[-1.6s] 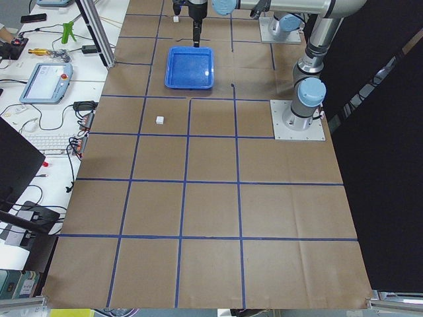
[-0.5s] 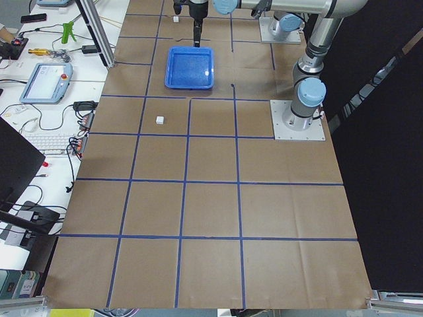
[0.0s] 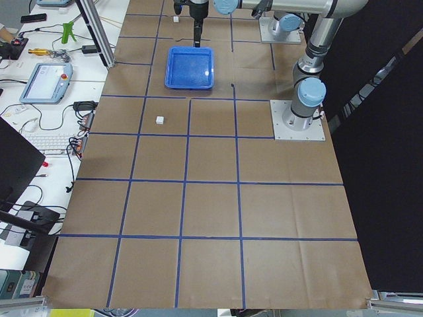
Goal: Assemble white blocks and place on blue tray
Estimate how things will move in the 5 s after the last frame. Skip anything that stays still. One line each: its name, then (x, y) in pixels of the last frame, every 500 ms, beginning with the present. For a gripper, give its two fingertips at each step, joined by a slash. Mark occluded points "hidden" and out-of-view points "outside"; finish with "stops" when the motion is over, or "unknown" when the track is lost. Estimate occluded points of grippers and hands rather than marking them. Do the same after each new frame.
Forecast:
small white block: (160, 120) (160, 120) (160, 120) (160, 120) (160, 120) (160, 120) (160, 120) (160, 109) (169, 93) (181, 77) (188, 72)
robot's left gripper: (198, 47)/(199, 35) (195, 49)/(197, 37) (177, 65)/(179, 52) (158, 95)/(161, 82) (156, 117)/(160, 104) (158, 124)/(161, 111) (160, 123)/(162, 117) (158, 114)/(160, 109) (166, 86)/(171, 83) (180, 73)/(186, 72) (187, 74)/(193, 74)
robot's right gripper: outside outside outside outside outside outside (181, 6)/(168, 6) (183, 15)/(170, 15) (184, 18)/(172, 19) stops

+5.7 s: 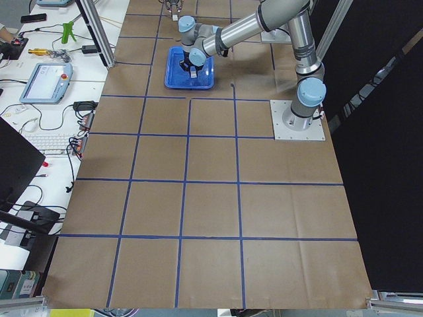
small white block: (175, 17) (177, 14) (180, 11) hidden hidden hidden hidden hidden hidden (188, 61) (191, 66)
robot's left gripper: (192, 76)/(198, 75) (191, 76)/(198, 75) (191, 73)/(199, 73) (184, 65)/(199, 65) (186, 53)/(203, 52) (187, 50)/(203, 45) (187, 47)/(199, 40) (190, 50)/(195, 39) (194, 47)/(197, 36) (198, 49)/(201, 38) (198, 48)/(201, 37)
robot's right gripper: (179, 17)/(175, 18) (178, 10)/(173, 10) (184, 12)/(178, 12) (188, 18)/(183, 18) (188, 25)/(182, 25) (189, 35)/(183, 35) (190, 38)/(184, 37) (191, 40)/(185, 39) (190, 52)/(184, 51) (192, 61)/(187, 61) (196, 66)/(191, 65)

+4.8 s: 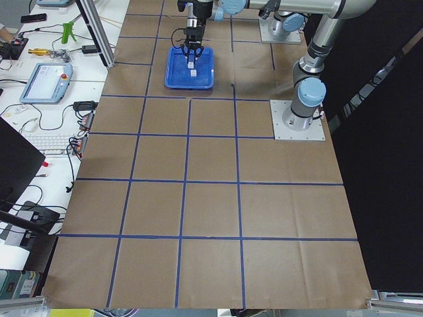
robot's right gripper: (195, 65)/(190, 64) (198, 68)/(192, 68) (198, 69)/(193, 69) (198, 69)/(192, 69) (198, 69)/(193, 69) (199, 69)/(192, 68) (199, 69)/(191, 68) (198, 62)/(183, 60) (196, 49)/(182, 46) (197, 27)/(187, 22) (201, 13)/(197, 6)

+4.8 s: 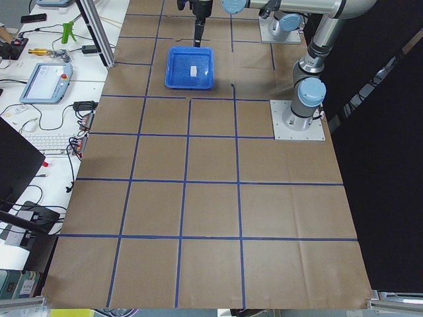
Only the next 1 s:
robot's right gripper: (199, 18)/(193, 11) (202, 2)/outside outside

